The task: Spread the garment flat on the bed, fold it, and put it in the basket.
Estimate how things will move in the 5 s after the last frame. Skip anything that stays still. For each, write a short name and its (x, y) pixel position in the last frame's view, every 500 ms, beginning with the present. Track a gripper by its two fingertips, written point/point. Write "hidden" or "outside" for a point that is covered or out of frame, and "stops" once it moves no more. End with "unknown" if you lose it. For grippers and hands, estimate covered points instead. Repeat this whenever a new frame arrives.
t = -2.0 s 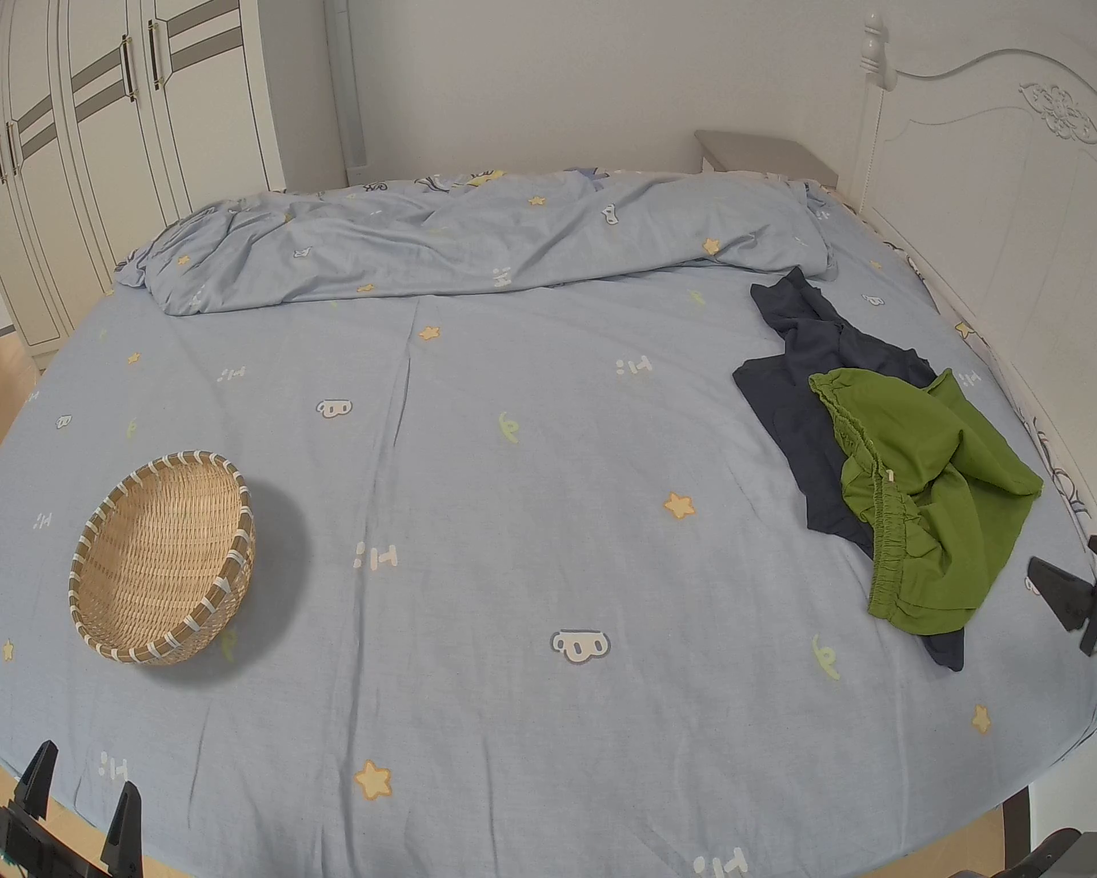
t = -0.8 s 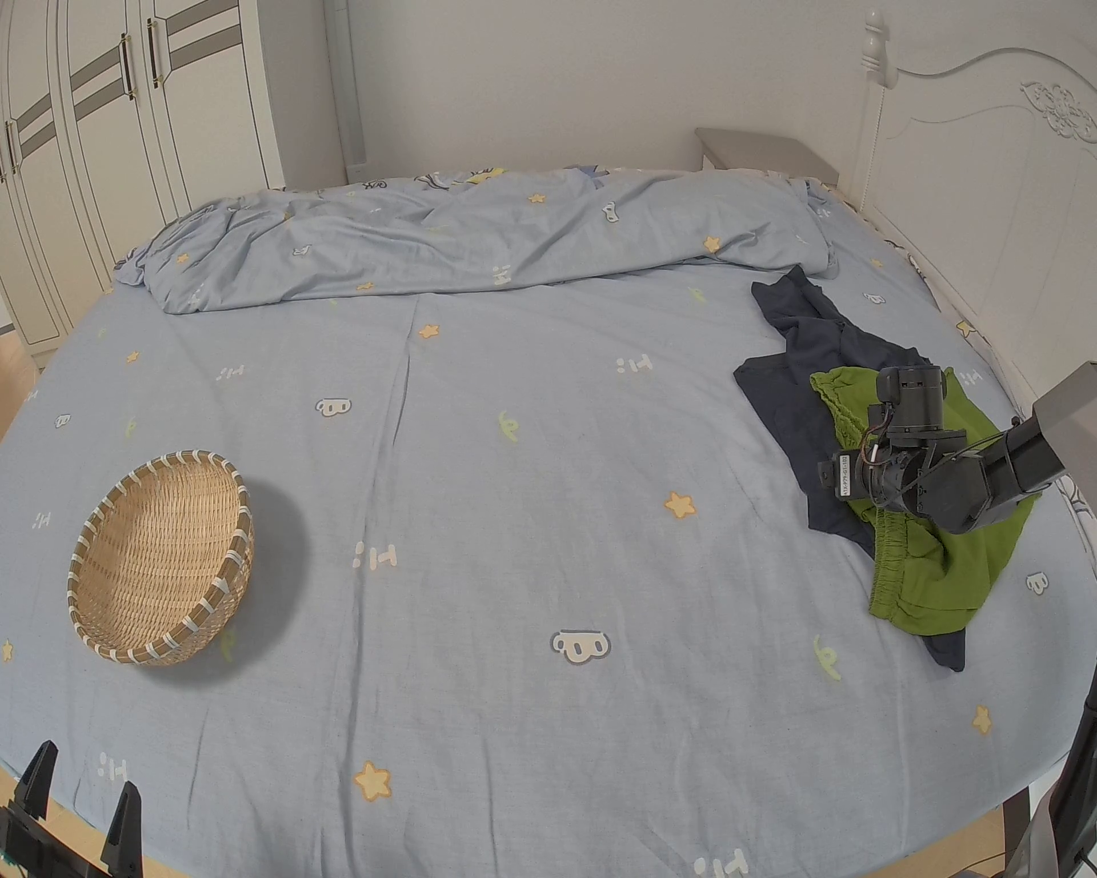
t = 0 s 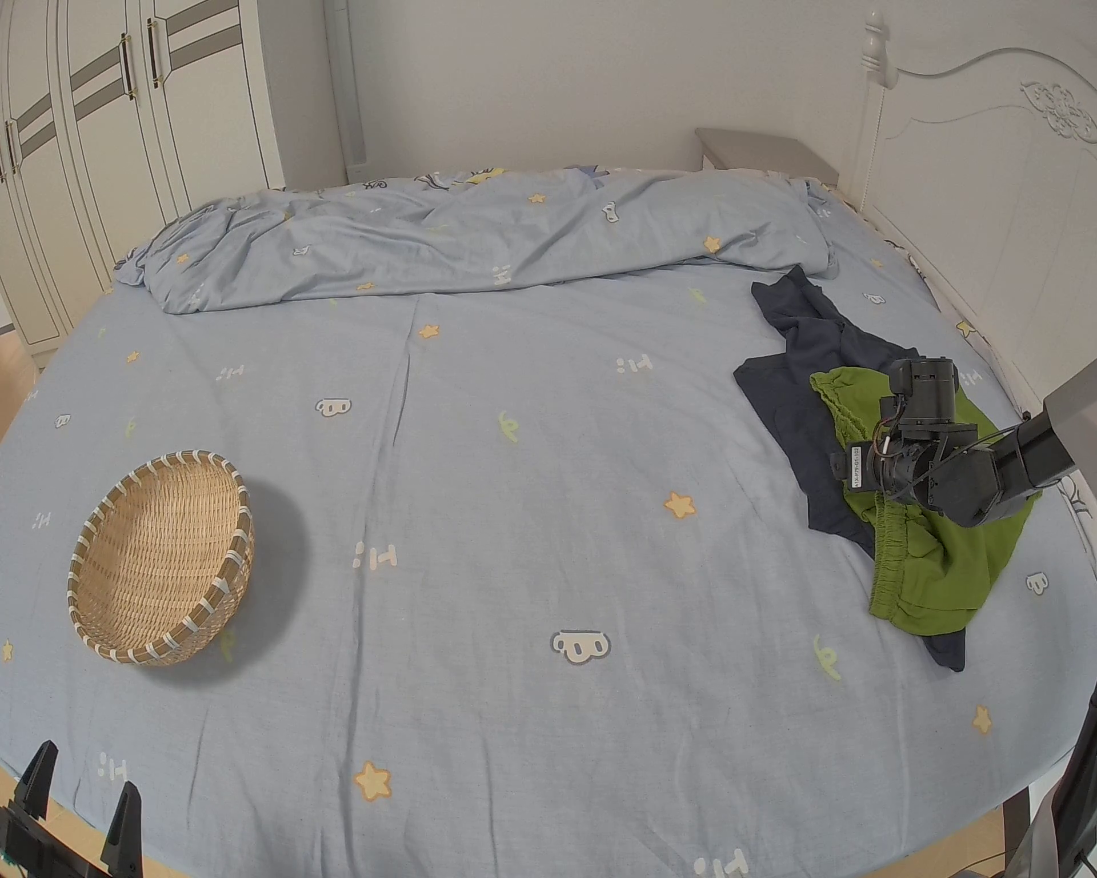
green drawstring shorts: (927, 492) (927, 492) (929, 501) (799, 517) (683, 543) (633, 596) (609, 605) stops
robot's left gripper: (55, 741)/(133, 783) (55, 741)/(133, 783) (55, 741)/(133, 783) (55, 741)/(133, 783) (55, 741)/(133, 783) (55, 741)/(133, 783) (55, 741)/(133, 783) (55, 741)/(133, 783) outside/(36, 723) (81, 578)/(129, 606) (294, 697)/(355, 752)
robot's right gripper: (836, 457)/(904, 450) (866, 456)/(872, 455) (851, 469)/(858, 468) (713, 435)/(723, 435) (496, 364)/(510, 366) (432, 505)/(517, 502) (492, 485)/(606, 488) (763, 464)/(841, 492) (837, 453)/(903, 483) (833, 474)/(900, 498) (824, 496)/(893, 516)

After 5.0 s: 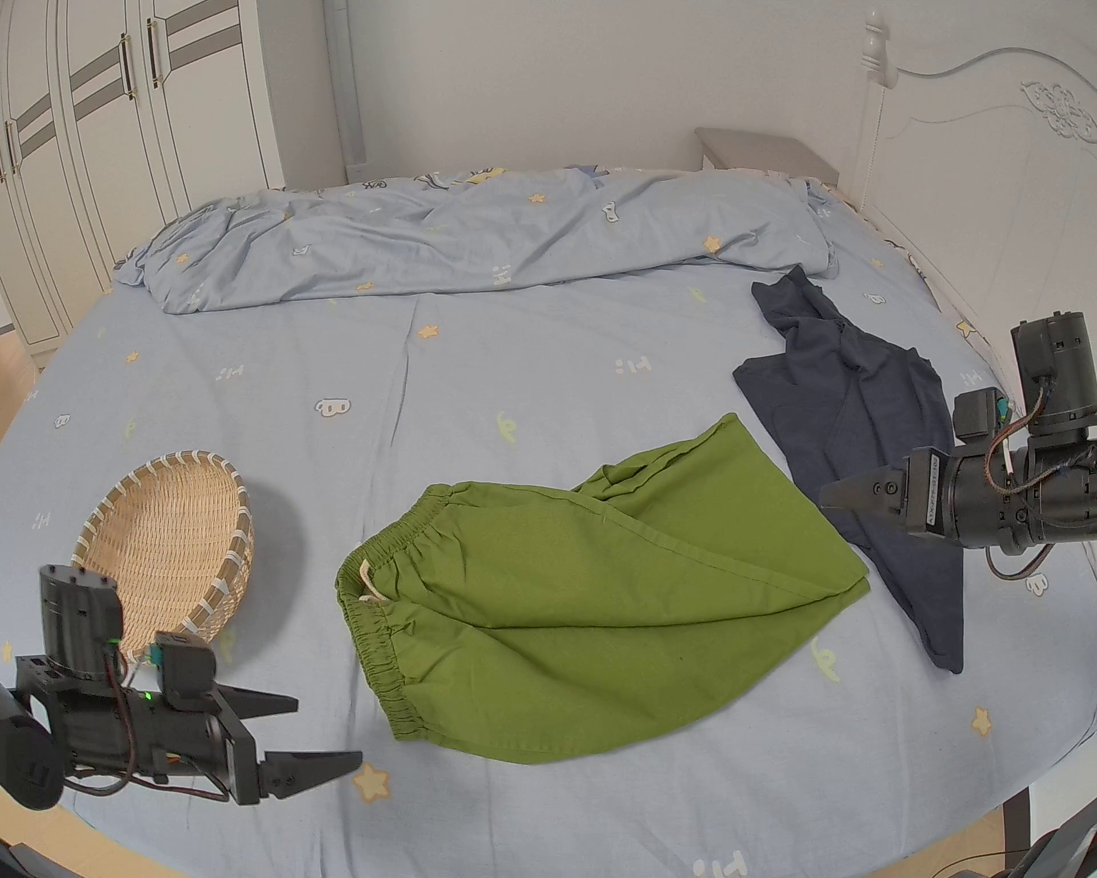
green drawstring shorts: (609, 605) (609, 605) (609, 605) (609, 607) (609, 608) (598, 612) (573, 640) (552, 645) stops
robot's left gripper: (294, 697)/(355, 752) (361, 722)/(416, 774) (382, 702)/(436, 749) (393, 693)/(447, 740) (422, 718)/(433, 728) (399, 745)/(405, 748) (351, 800)/(357, 800) (313, 796)/(318, 797) (313, 791)/(319, 792) stops
robot's right gripper: (824, 496)/(893, 516) (817, 517)/(887, 533) (814, 524)/(884, 539) (812, 525)/(883, 541) (814, 524)/(884, 540) (815, 523)/(885, 539) (818, 542)/(888, 558) (814, 584)/(866, 605) (817, 644)/(853, 654) (797, 643)/(831, 639) (781, 662)/(812, 651)

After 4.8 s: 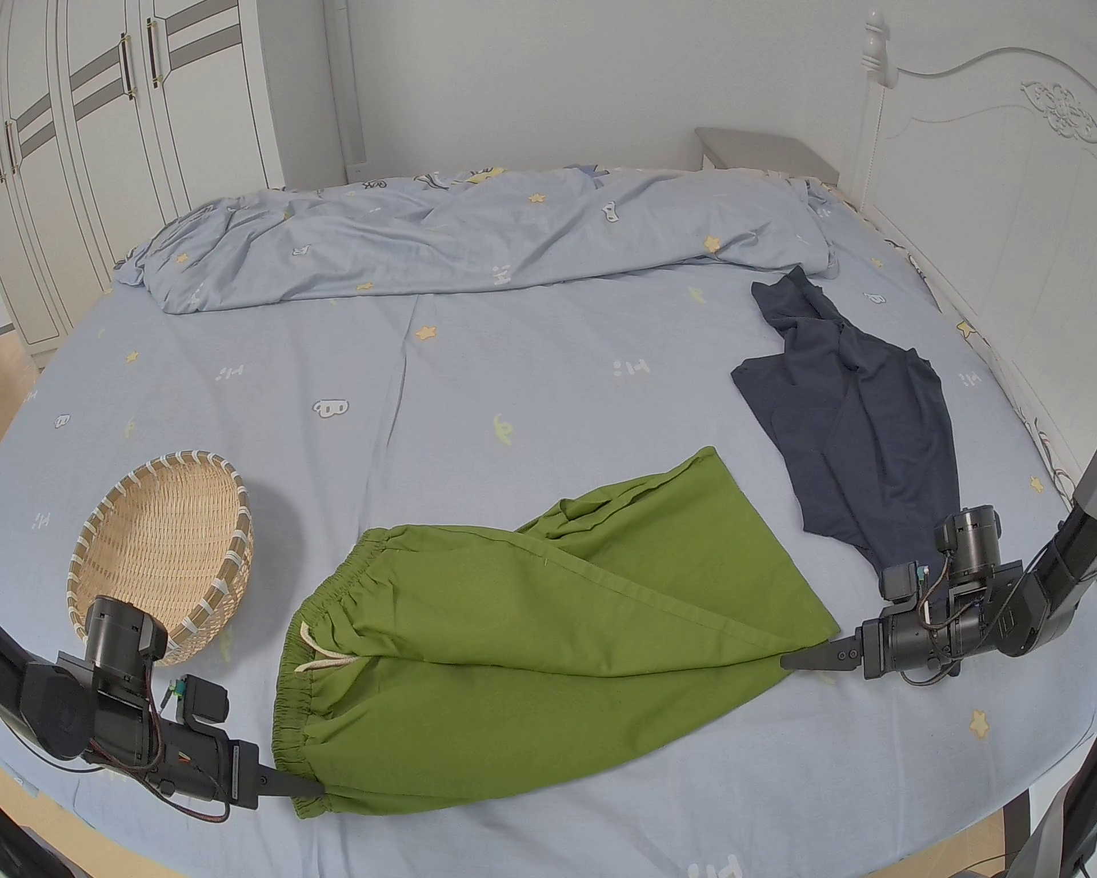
green drawstring shorts: (552, 645) (552, 645) (554, 645) (554, 645) (548, 678) (543, 708) (542, 717) stops
robot's left gripper: (315, 787)/(321, 788) (315, 788)/(321, 788) (317, 788)/(323, 789) (311, 783)/(316, 784) (281, 785)/(286, 786) (247, 786)/(252, 786) (253, 800)/(258, 800) (255, 807)/(261, 808) (238, 812)/(286, 815) (207, 785)/(260, 794) (200, 590)/(265, 578)
robot's right gripper: (783, 662)/(814, 652) (785, 661)/(816, 650) (801, 651)/(814, 647) (808, 657)/(811, 656) (827, 734)/(832, 732) (830, 801)/(835, 798) (823, 814)/(828, 811) (806, 807)/(811, 804) (781, 829)/(831, 793) (815, 776)/(864, 741) (853, 629)/(902, 608)

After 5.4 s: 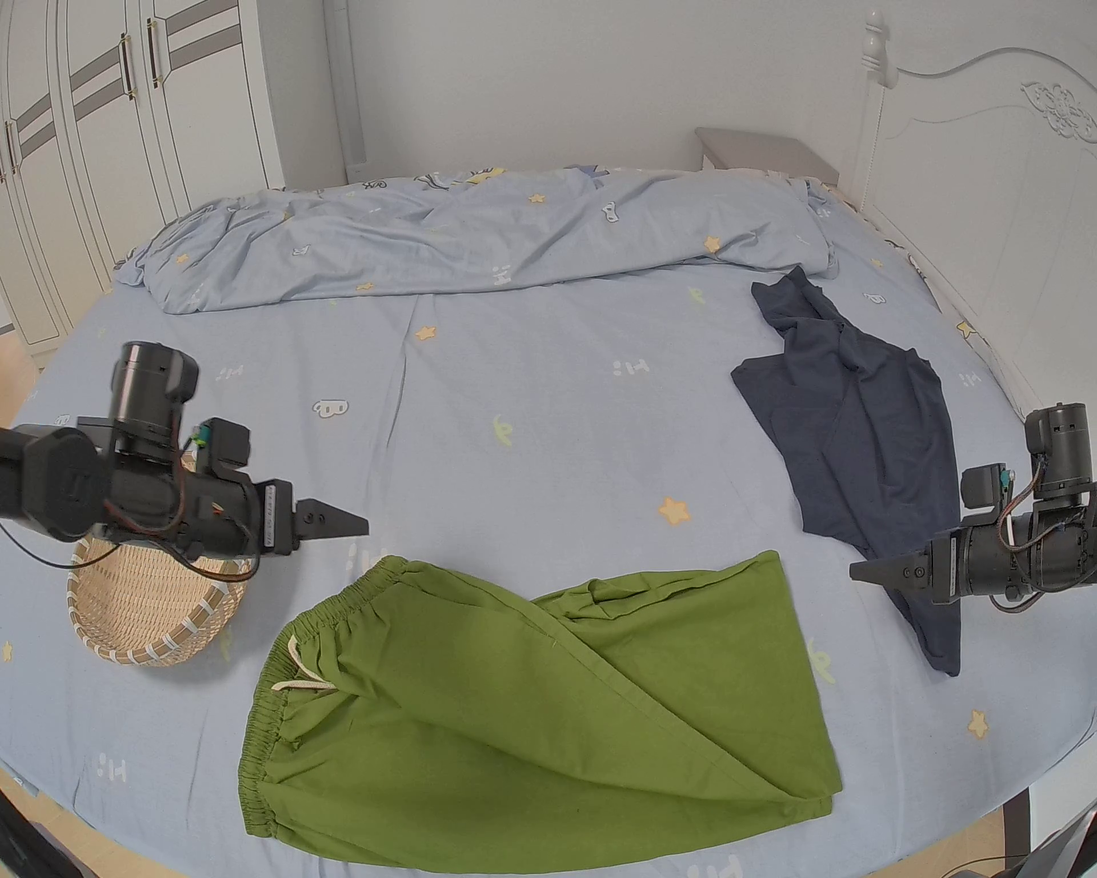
green drawstring shorts: (540, 722) (540, 722) (540, 723) (535, 718) (527, 710) (524, 711) (523, 712) (523, 712) (525, 708) (533, 673) (537, 639)
robot's left gripper: (294, 534)/(364, 527) (340, 568)/(405, 573) (363, 583)/(411, 588) (364, 573)/(369, 573) (309, 556)/(314, 555) (302, 558)/(307, 557) (303, 563)/(308, 562) (303, 563)/(308, 562) (294, 562)/(299, 561) (276, 543)/(281, 542) (265, 516)/(270, 515)
robot's right gripper: (853, 571)/(903, 557) (848, 592)/(898, 578) (847, 595)/(897, 581) (846, 596)/(896, 582) (839, 587)/(889, 574) (802, 682)/(851, 662) (786, 709)/(834, 681) (809, 701)/(814, 698) (806, 665)/(810, 663) (797, 475)/(802, 473) (745, 385)/(751, 384)

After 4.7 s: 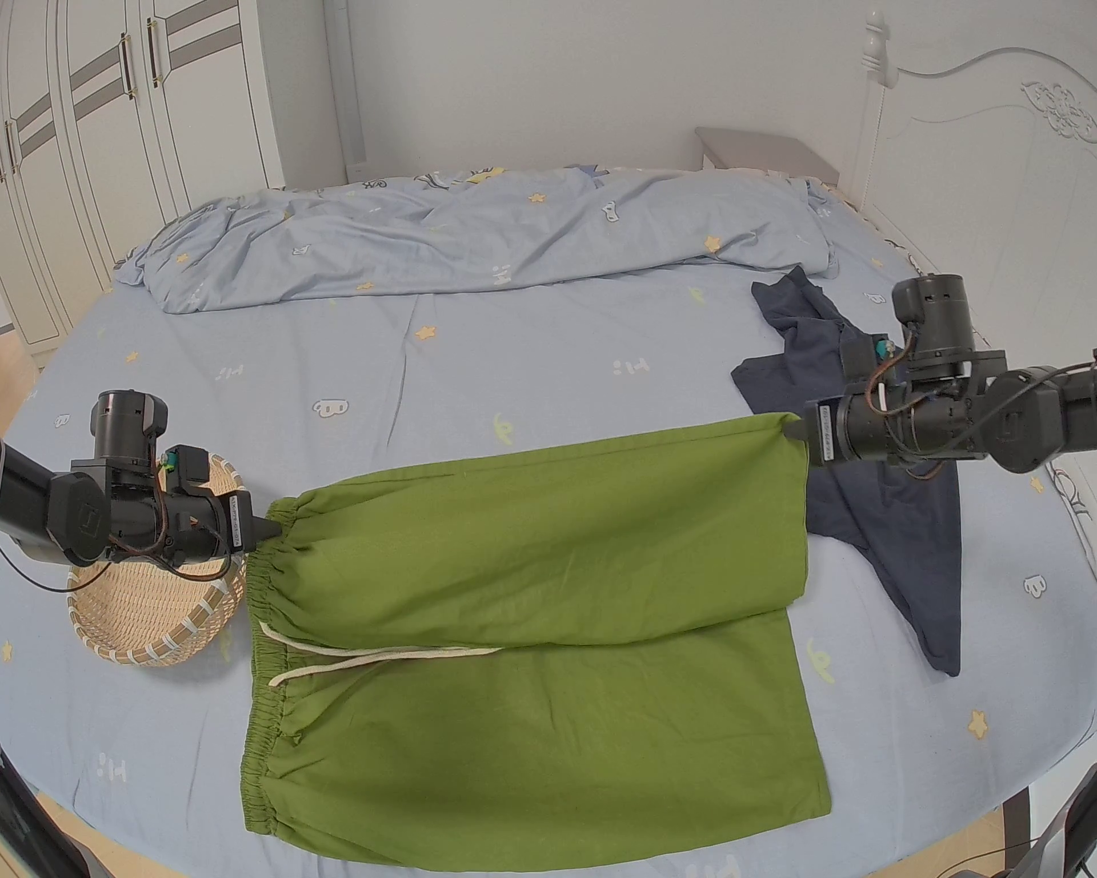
green drawstring shorts: (537, 652) (537, 631) (535, 624) (534, 617) (535, 613) (541, 619) stops
woven wicker basket: (161, 557) (161, 557) (158, 560) (156, 563) (154, 564) (149, 567) (141, 579) stops
robot's left gripper: (271, 529)/(276, 528) (262, 511)/(267, 510) (262, 500)/(268, 499) (259, 487)/(265, 486) (266, 475)/(271, 474) (255, 473)/(306, 462) (252, 464)/(315, 447) (262, 540)/(320, 510) (285, 747)/(328, 729) (265, 779)/(313, 775) (255, 760)/(300, 749)
robot's right gripper: (791, 427)/(797, 426) (722, 375)/(728, 374) (707, 361)/(713, 360) (705, 361)/(711, 360) (713, 367)/(719, 367) (694, 379)/(744, 372) (688, 380)/(760, 372) (731, 486)/(804, 483) (785, 588)/(854, 588) (803, 602)/(870, 600) (805, 606)/(872, 605)

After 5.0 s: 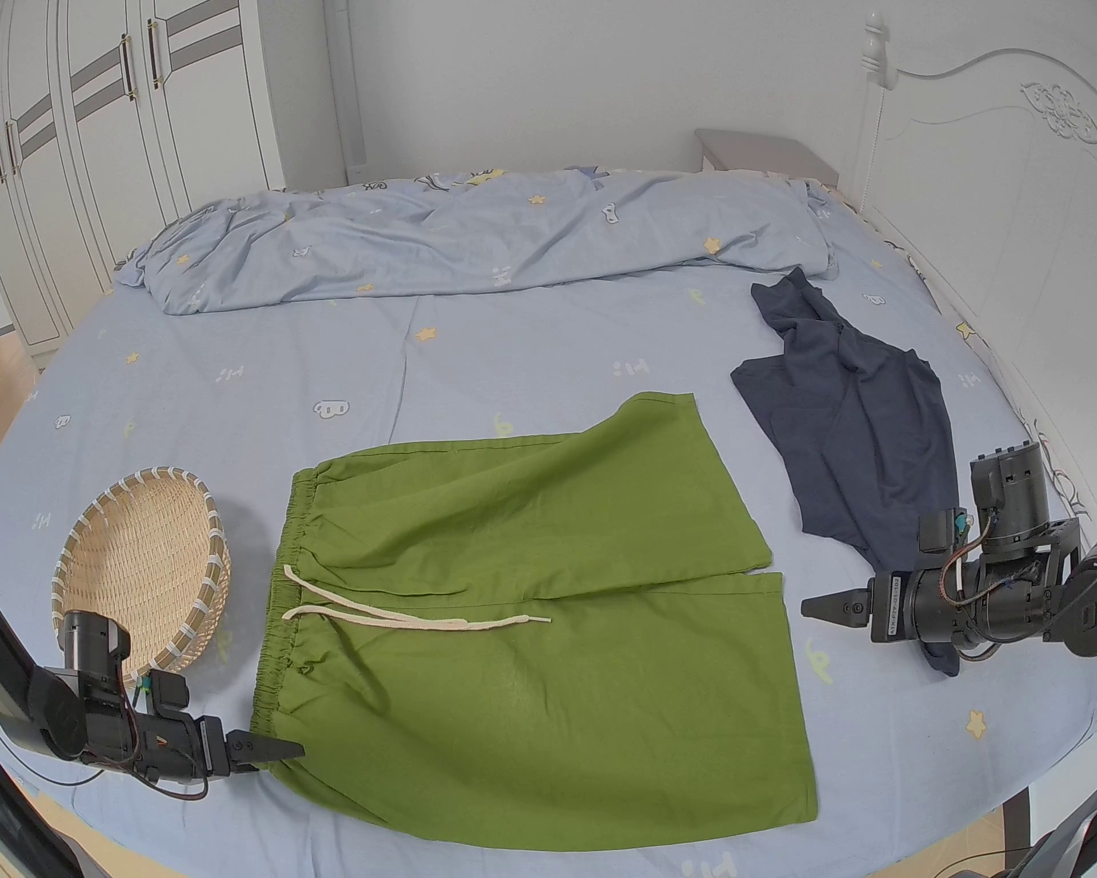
green drawstring shorts: (540, 628) (540, 628) (537, 630) (534, 632) (533, 633) (533, 634) (533, 635) (534, 635) (535, 639) (536, 631) (537, 574)
robot's left gripper: (255, 760)/(300, 749) (264, 745)/(305, 736) (266, 764)/(270, 763) (255, 764)/(259, 763) (258, 768)/(262, 767) (261, 772)/(266, 771) (260, 770)/(265, 769) (255, 766)/(259, 764) (251, 768)/(255, 767) (248, 750)/(252, 748) (217, 635)/(222, 631)
robot's right gripper: (805, 606)/(872, 605) (806, 607)/(872, 606) (804, 620)/(871, 617) (796, 726)/(842, 726) (781, 801)/(823, 794) (752, 822)/(794, 806) (749, 823)/(788, 808) (796, 813)/(799, 812) (792, 832)/(794, 830) (811, 796)/(814, 795) (831, 626)/(835, 625)

